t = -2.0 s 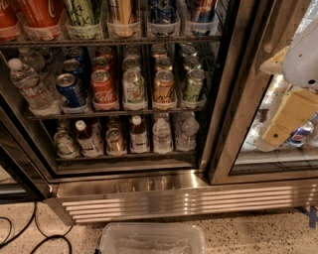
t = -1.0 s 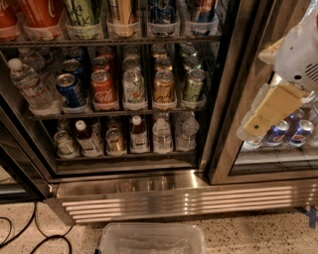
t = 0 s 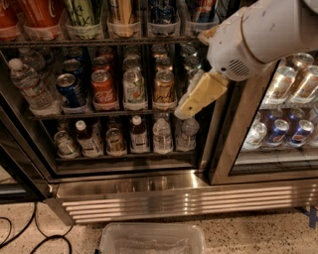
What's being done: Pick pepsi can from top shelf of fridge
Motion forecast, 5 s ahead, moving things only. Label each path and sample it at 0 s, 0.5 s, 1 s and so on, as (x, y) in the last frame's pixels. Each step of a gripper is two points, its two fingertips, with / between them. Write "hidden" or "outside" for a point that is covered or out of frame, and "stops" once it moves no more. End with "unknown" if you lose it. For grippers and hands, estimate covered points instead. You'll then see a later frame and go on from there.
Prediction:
robot gripper with yellow fingers: (178, 116)/(199, 37) (168, 117)/(193, 37) (156, 101)/(185, 30) (150, 82)/(184, 23) (159, 73)/(196, 20) (153, 78)/(191, 19) (155, 76)/(194, 22) (158, 72)/(198, 26) (154, 70)/(197, 30) (150, 69)/(196, 35) (147, 69)/(196, 42)

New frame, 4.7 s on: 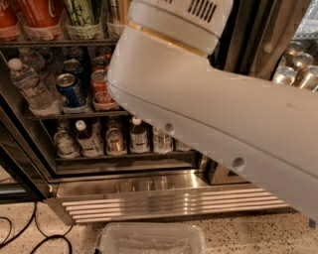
robot gripper with yellow fingers: (149, 69)/(196, 37) (145, 69)/(196, 45) (138, 69)/(193, 52) (129, 69)/(187, 58) (119, 69)/(181, 65) (125, 61)/(189, 56) (127, 59)/(192, 50) (136, 55)/(201, 45) (140, 52)/(206, 44) (143, 48)/(209, 38) (147, 43)/(212, 32)

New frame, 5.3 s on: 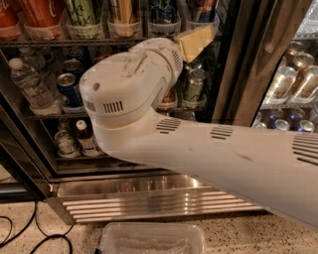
robot gripper with yellow fingers: (149, 41)/(214, 28) (152, 27)/(217, 14) (149, 18)/(214, 6) (147, 15)/(211, 5) (146, 15)/(209, 8) (144, 14)/(208, 9) (141, 13)/(205, 9) (137, 12)/(202, 9) (133, 11)/(199, 9) (126, 7)/(193, 10) (125, 4)/(186, 9)

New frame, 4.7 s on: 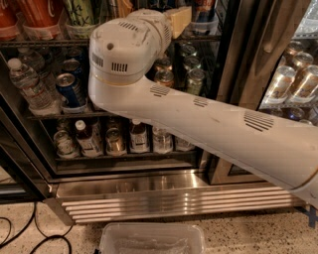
blue Pepsi can: (162, 13) (162, 13) (162, 13) (162, 13) (162, 13) (162, 10) (163, 7) (163, 5) (162, 4) (162, 2) (161, 1)
robot gripper with yellow fingers: (124, 6)/(190, 10) (125, 4)/(183, 8) (128, 3)/(180, 7) (133, 3)/(180, 5) (138, 2)/(179, 4) (141, 1)/(179, 2) (144, 0)/(179, 0) stops

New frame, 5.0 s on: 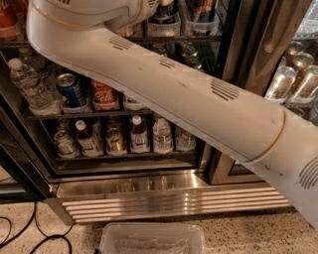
blue Pepsi can: (161, 1) (164, 3) (163, 6) (161, 9) (161, 16) (156, 26) (148, 31) (158, 50) (165, 72) (167, 92) (162, 103)
robot gripper with yellow fingers: (142, 0)/(176, 0) (146, 0)/(181, 0) (146, 1)/(181, 1) (143, 2)/(178, 2) (144, 10)/(180, 11) (138, 21)/(177, 22) (129, 26)/(167, 27) (140, 52)/(178, 57) (147, 75)/(185, 81) (148, 93)/(185, 100) (143, 103)/(180, 111)

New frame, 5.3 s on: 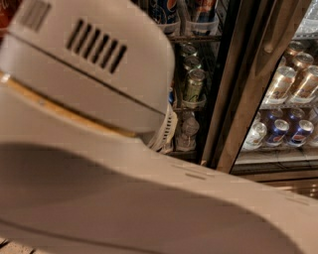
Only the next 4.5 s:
blue Pepsi can: (159, 110) hidden hidden hidden hidden hidden (189, 177) (181, 184) (179, 187) (180, 188)
robot gripper with yellow fingers: (139, 110)/(176, 118) (153, 129)/(188, 139) (166, 149)/(201, 160) (155, 142)/(190, 153) (179, 153)/(211, 165) (192, 164)/(222, 180) (172, 159)/(205, 179) (164, 165)/(197, 186) (162, 168)/(195, 189) (163, 168)/(196, 190)

